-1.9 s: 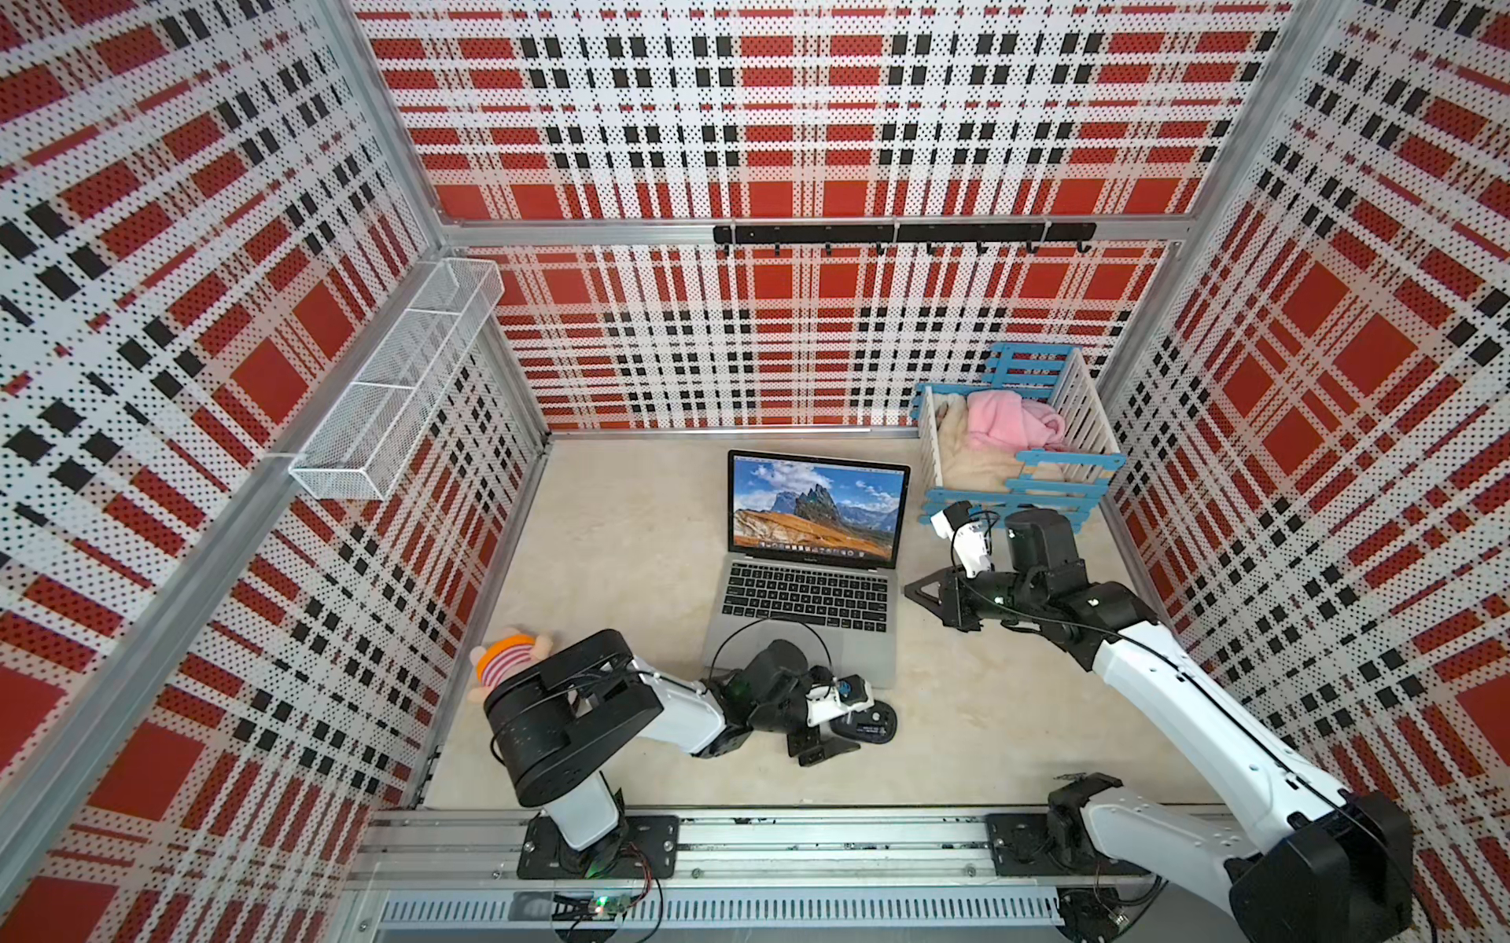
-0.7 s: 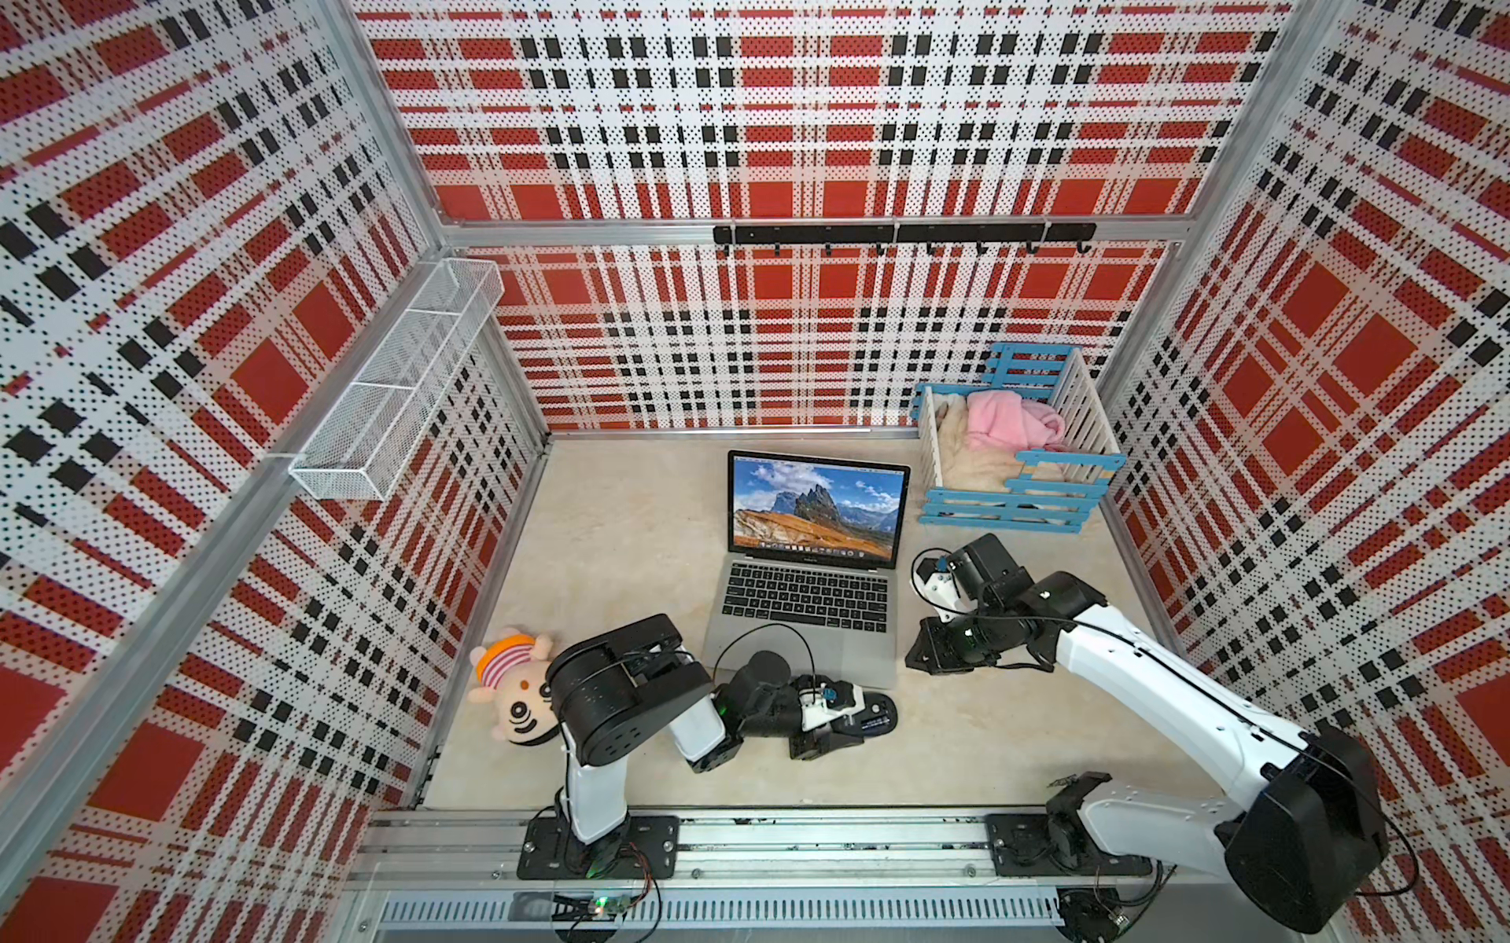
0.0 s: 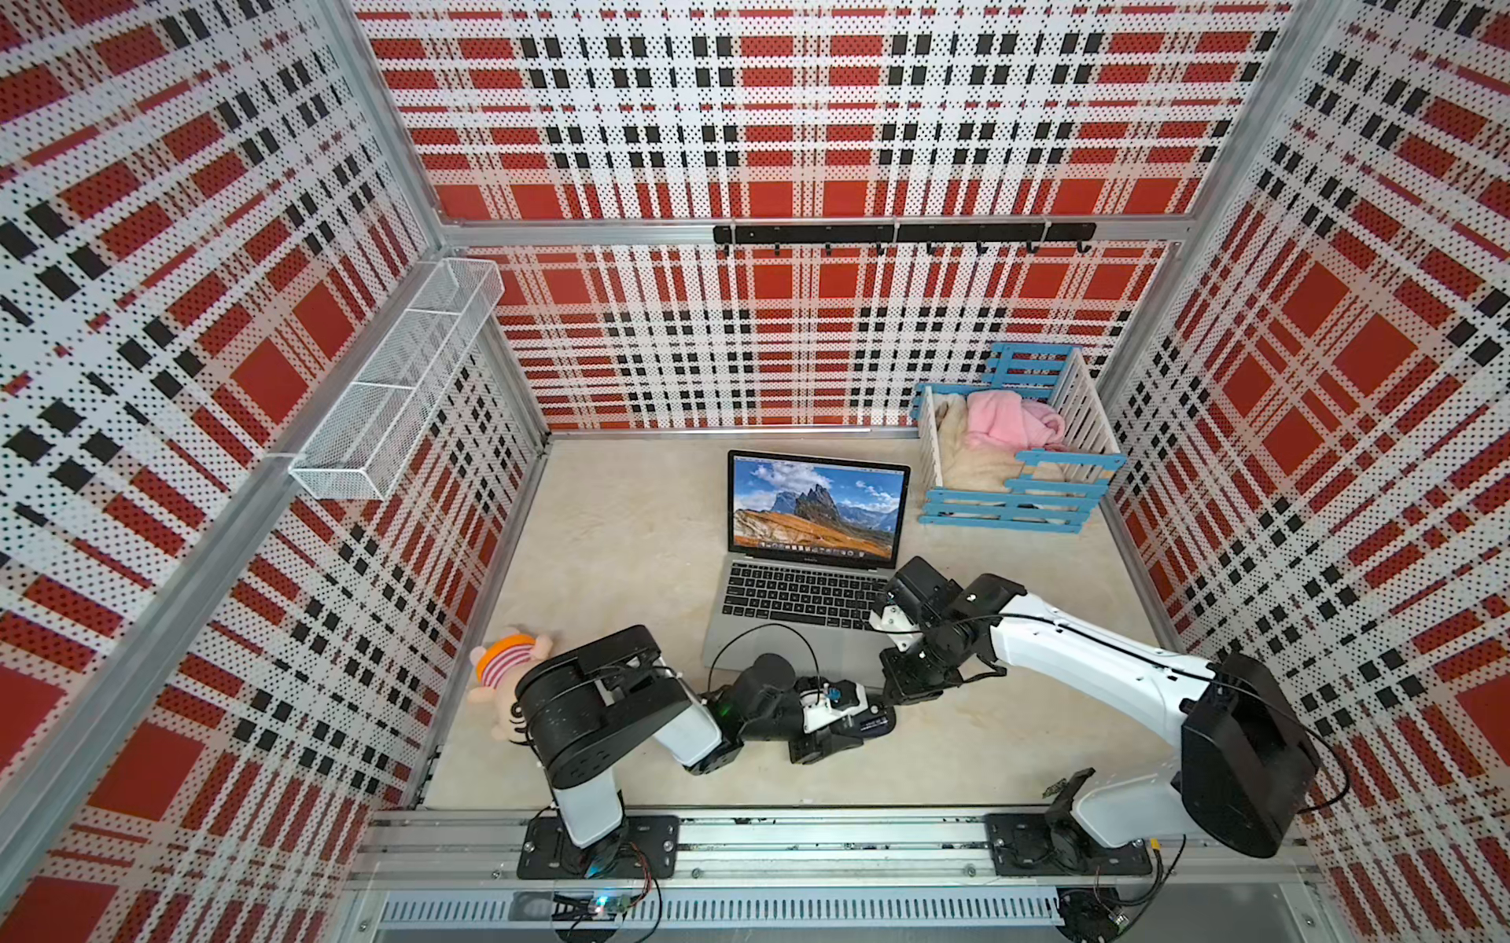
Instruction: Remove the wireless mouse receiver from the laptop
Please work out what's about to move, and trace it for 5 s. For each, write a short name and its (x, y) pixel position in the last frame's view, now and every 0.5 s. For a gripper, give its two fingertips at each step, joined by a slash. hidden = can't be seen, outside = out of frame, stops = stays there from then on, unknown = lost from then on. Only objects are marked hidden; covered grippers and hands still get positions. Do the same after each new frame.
robot's right gripper: (886, 701)/(892, 700) (882, 702)/(887, 701) (881, 705)/(886, 703) (883, 701)/(889, 700) (880, 702)/(889, 701) (871, 703)/(888, 700) (872, 695)/(899, 690) (935, 641)/(962, 639) (942, 620)/(964, 616) stops

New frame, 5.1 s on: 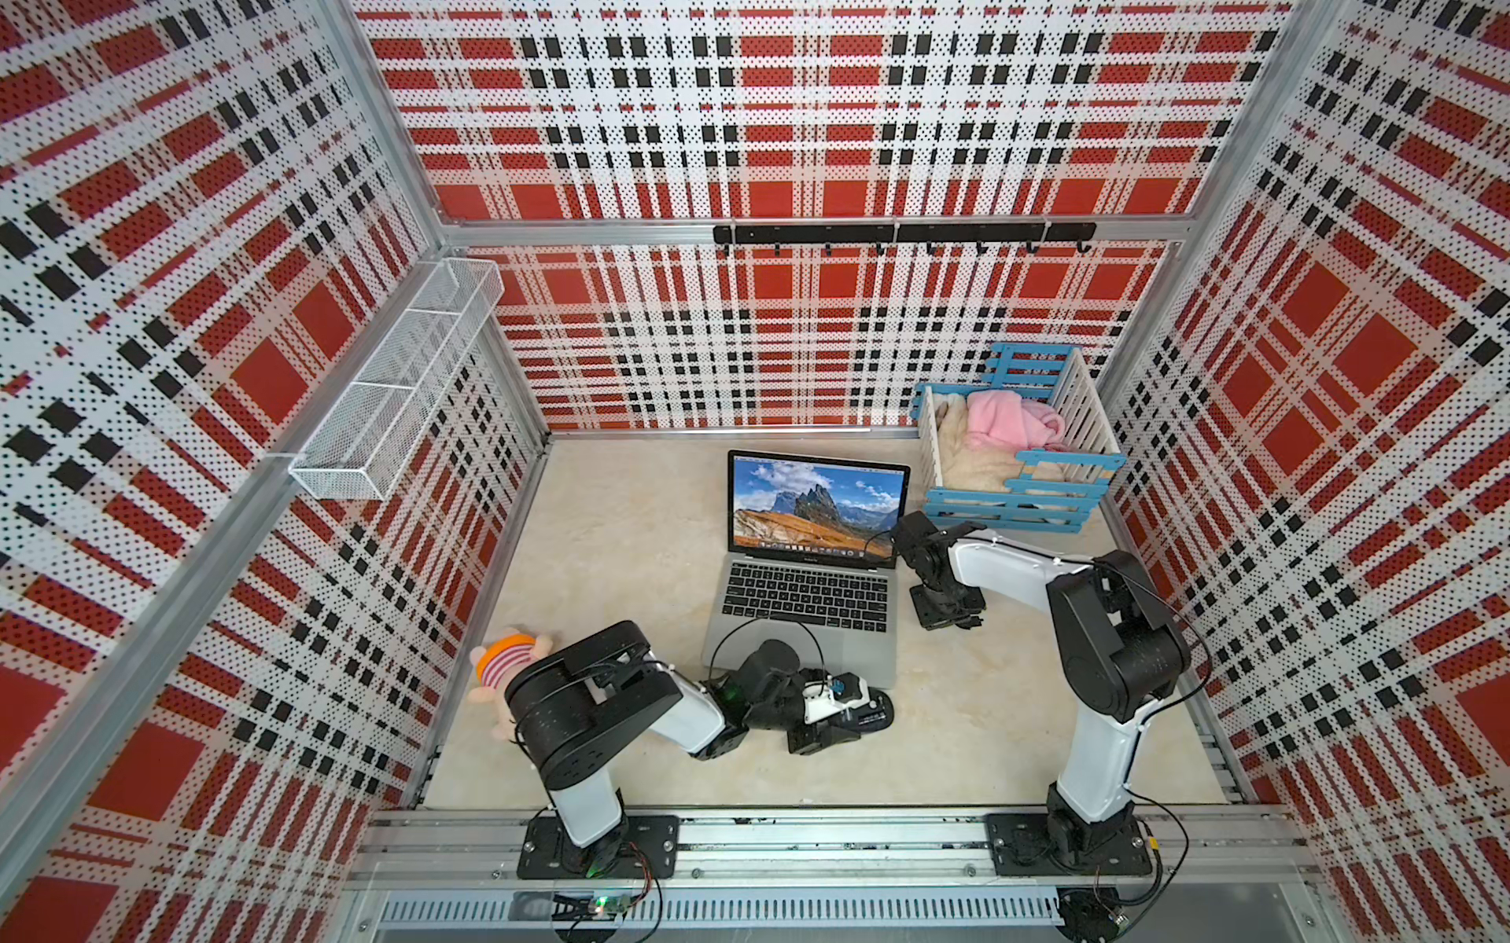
robot's right gripper: (951, 616)/(955, 615) (936, 606)/(941, 605) (876, 638)/(878, 638) (865, 674)/(866, 675) (857, 683)/(858, 684) (854, 689)/(856, 691) (856, 694)/(860, 697) (861, 696)/(869, 701) (856, 684)/(866, 689) (856, 688)/(868, 694) (860, 690)/(876, 696)

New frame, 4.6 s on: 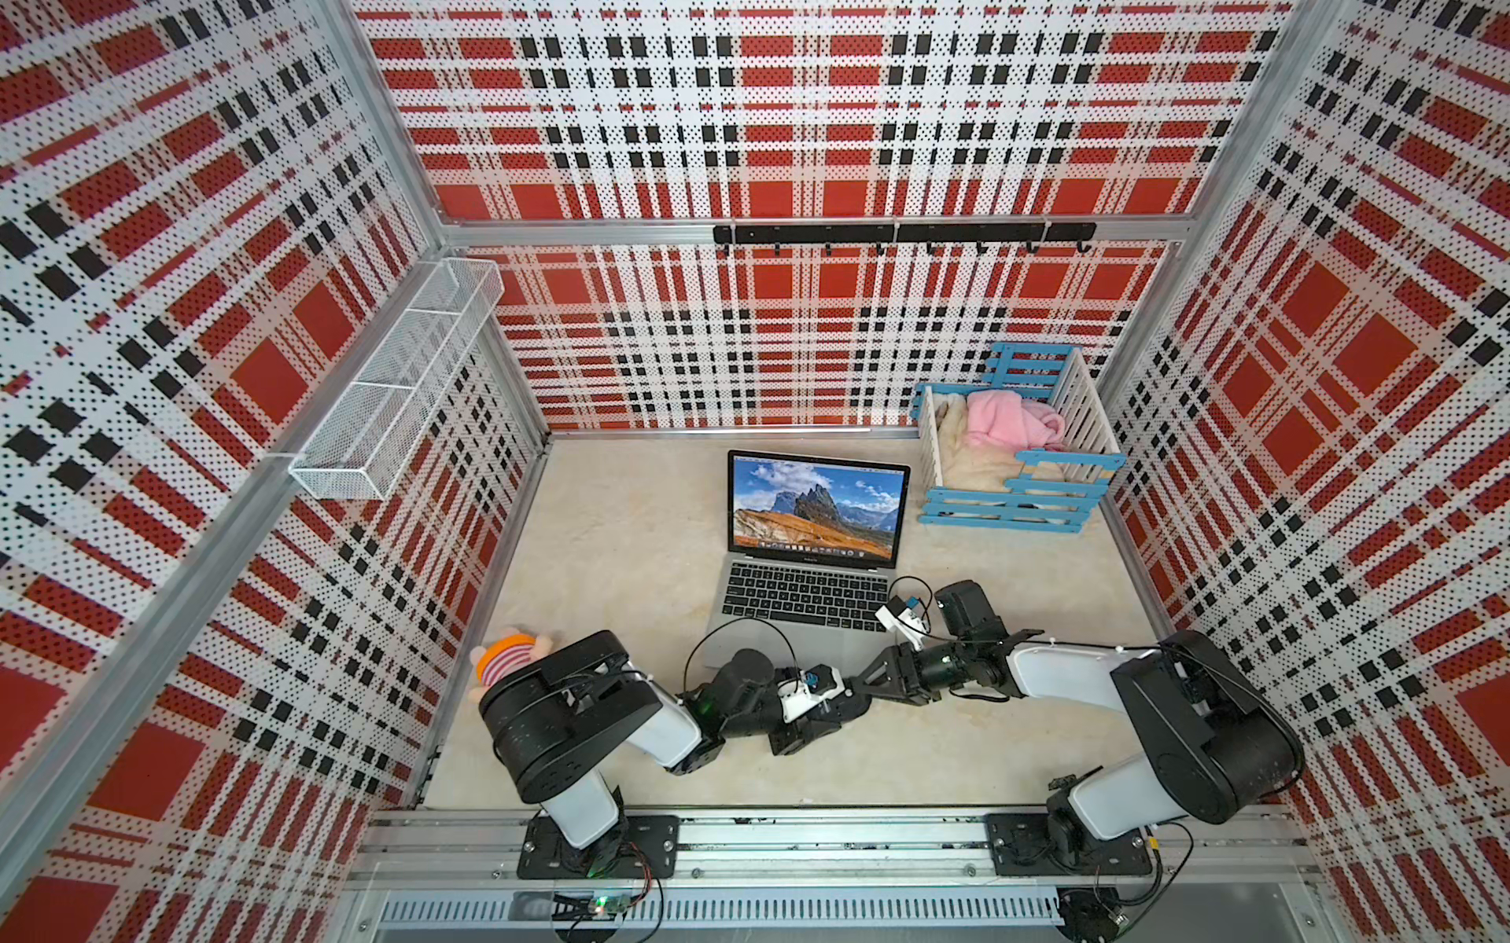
black wireless mouse: (842, 703) (842, 703) (842, 703) (842, 703) (842, 703) (844, 701) (845, 694) (839, 683) (838, 681) (836, 680) (860, 655)
robot's left gripper: (824, 690)/(836, 726) (825, 690)/(836, 726) (825, 691)/(837, 727) (825, 691)/(837, 727) (824, 691)/(836, 727) (827, 693)/(839, 730) (821, 662)/(836, 702) stops
robot's right gripper: (855, 687)/(869, 693) (861, 691)/(878, 697) (856, 697)/(871, 700) (850, 701)/(865, 701) (840, 698)/(863, 698) (860, 685)/(891, 697) (859, 655)/(880, 661) (836, 653)/(849, 651) (826, 674)/(836, 673) stops

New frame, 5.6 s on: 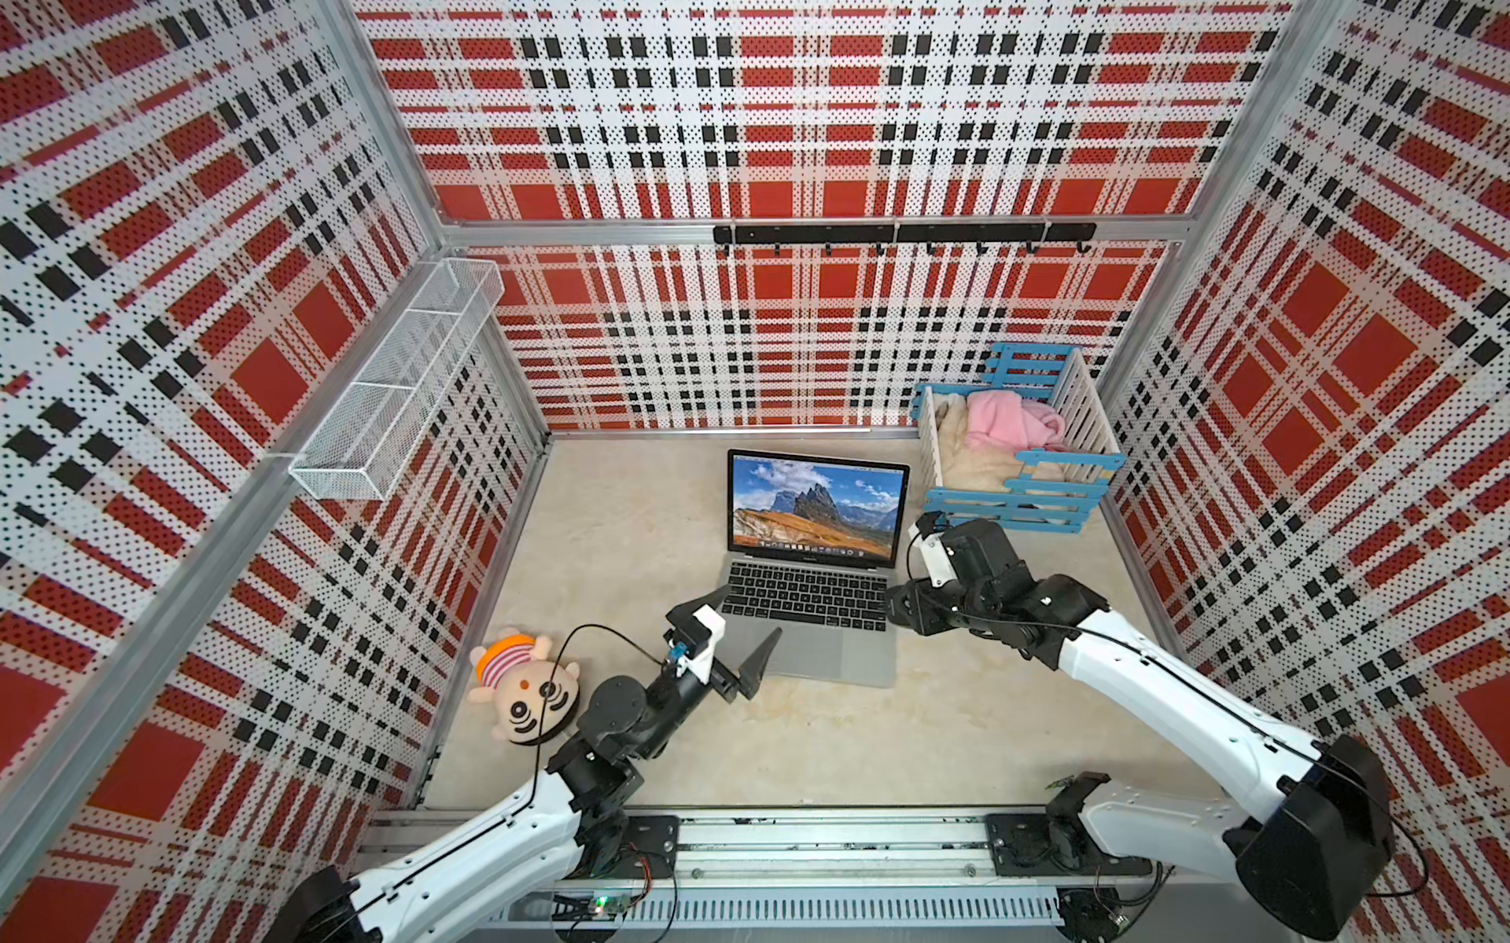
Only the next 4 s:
black wireless mouse: (911, 608) hidden hidden hidden hidden hidden (937, 629) stops
robot's left gripper: (729, 587)/(778, 628) (694, 576)/(743, 592) (687, 580)/(736, 595) (684, 582)/(733, 595) (683, 586)/(733, 596) (615, 574)/(664, 563) (574, 568)/(621, 550) (585, 568)/(634, 558) (593, 553)/(651, 548)
robot's right gripper: (895, 601)/(916, 596) (941, 616)/(955, 602) (933, 624)/(947, 607) (924, 632)/(946, 605) (907, 634)/(948, 605) (939, 578)/(1000, 577) (991, 563)/(1051, 569) (984, 552)/(1043, 554) (984, 548)/(1043, 549)

